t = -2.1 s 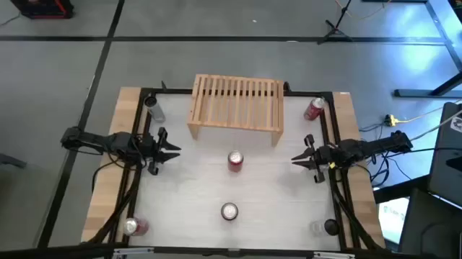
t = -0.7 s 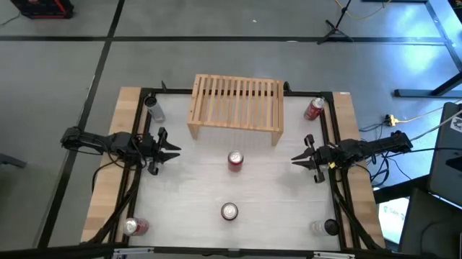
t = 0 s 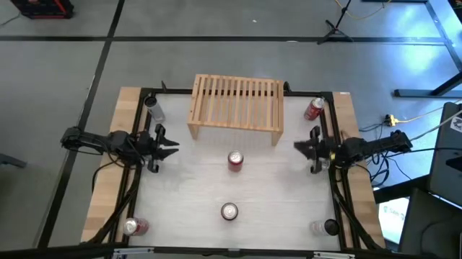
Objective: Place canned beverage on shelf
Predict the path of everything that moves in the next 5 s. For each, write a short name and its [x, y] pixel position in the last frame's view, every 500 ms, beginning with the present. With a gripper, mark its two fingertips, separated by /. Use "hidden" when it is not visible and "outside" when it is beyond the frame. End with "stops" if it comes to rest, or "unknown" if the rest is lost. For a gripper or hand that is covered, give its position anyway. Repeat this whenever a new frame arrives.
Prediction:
robot's left gripper: [179, 145]/[178, 149] [163, 121]/[163, 125] [154, 103]/[154, 104] stops
robot's right gripper: [294, 144]/[294, 142] [315, 111]/[316, 111] [345, 92]/[346, 92] [332, 93]/[334, 92] [324, 82]/[327, 82] [315, 85]/[316, 84] [315, 90]/[318, 89] [313, 102]/[329, 93] [308, 105]/[324, 96] [311, 107]/[326, 97] [309, 110]/[323, 100]

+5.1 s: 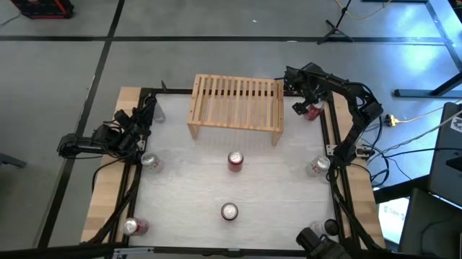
red soda can: [313, 109] [308, 114] [308, 114] [309, 111] [307, 107] [292, 99] [278, 92] [268, 94] [281, 96] [287, 98] [282, 98]
robot's left gripper: [154, 102]/[155, 103] [154, 102]/[155, 103] [154, 102]/[155, 103] [154, 102]/[155, 103] [154, 102]/[154, 104] [154, 97]/[156, 101] [164, 95]/[169, 102] [171, 102]/[175, 109] stops
robot's right gripper: [309, 112]/[323, 102] [302, 117]/[317, 108] [304, 117]/[318, 110] [303, 118]/[315, 112] [309, 107]/[321, 102] [299, 93]/[310, 86] [276, 94]/[287, 87] [270, 95]/[282, 91] [286, 90]/[299, 87] [287, 99]/[300, 96] [281, 100]/[294, 96]

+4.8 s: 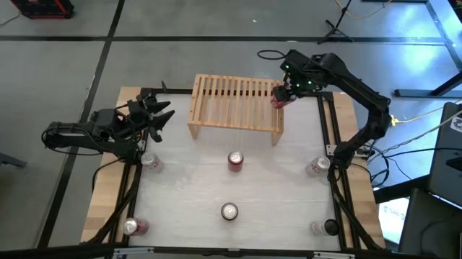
red soda can: [283, 97] [281, 99] [279, 98] [278, 97] [277, 96] [275, 95] [273, 96] stops
robot's left gripper: [172, 103]/[176, 111] [172, 103]/[176, 111] [172, 103]/[176, 111] [172, 103]/[176, 111] [172, 103]/[176, 111] [172, 103]/[176, 111] [173, 104]/[177, 111] [174, 104]/[178, 112] [174, 104]/[178, 112] [184, 105]/[187, 114] [217, 96]/[222, 105]
robot's right gripper: [282, 99]/[295, 95] [281, 100]/[293, 96] [279, 99]/[292, 95] [274, 97]/[289, 93] [272, 95]/[286, 91] [271, 94]/[285, 91] [267, 97]/[280, 92] [268, 96]/[281, 91] [265, 98]/[281, 92] [275, 93]/[289, 85] [291, 84]/[305, 72]

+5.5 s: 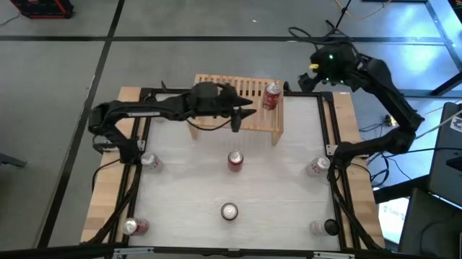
robot's left gripper: [254, 103]/[257, 110] [257, 100]/[261, 106] [265, 102]/[268, 109] [261, 93]/[265, 99] [258, 90]/[263, 96] [255, 87]/[261, 92] [258, 92]/[263, 98] [259, 97]/[263, 103] [256, 91]/[261, 97] [256, 104]/[261, 110] [258, 99]/[262, 105]
robot's right gripper: [300, 77]/[314, 66] [291, 86]/[305, 79] [280, 82]/[293, 75] [273, 84]/[284, 76] [275, 87]/[285, 78] [276, 93]/[286, 83] [283, 89]/[295, 79] [278, 93]/[289, 83] [279, 102]/[288, 91] [285, 90]/[298, 79] [275, 97]/[285, 85]

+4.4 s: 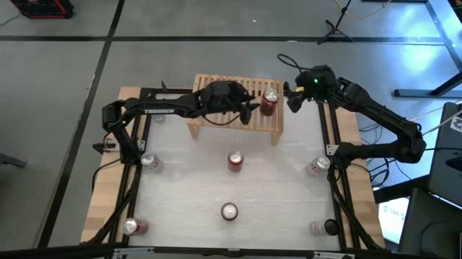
robot's left gripper: [256, 99]/[260, 105] [258, 102]/[263, 108] [259, 97]/[263, 102] [260, 97]/[265, 103] [260, 98]/[264, 104] [262, 99]/[266, 104] [262, 99]/[266, 105] [263, 100]/[267, 106] [263, 98]/[267, 104] [236, 112]/[239, 120] [219, 153]/[221, 161]
robot's right gripper: [286, 94]/[297, 83] [275, 95]/[285, 83] [281, 98]/[291, 86] [282, 96]/[292, 84] [279, 97]/[289, 85] [280, 97]/[290, 86] [281, 99]/[291, 87] [282, 97]/[293, 85] [283, 97]/[294, 85] [298, 115]/[304, 103] [297, 139]/[293, 125]

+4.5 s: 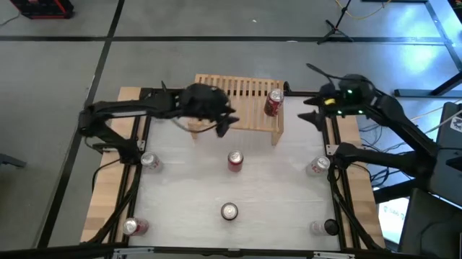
robot's left gripper: [236, 112]/[239, 120] [219, 153]/[221, 161] [207, 172]/[207, 182] [199, 184]/[191, 204] [181, 199]/[177, 218] [138, 207]/[139, 228] [130, 212]/[131, 234] [130, 216]/[132, 237] [133, 220]/[133, 235] [171, 202]/[165, 216] [191, 175]/[183, 186]
robot's right gripper: [298, 115]/[304, 103] [297, 139]/[293, 125] [271, 165]/[271, 149] [265, 183]/[266, 167] [263, 179]/[265, 163] [262, 175]/[265, 159] stops

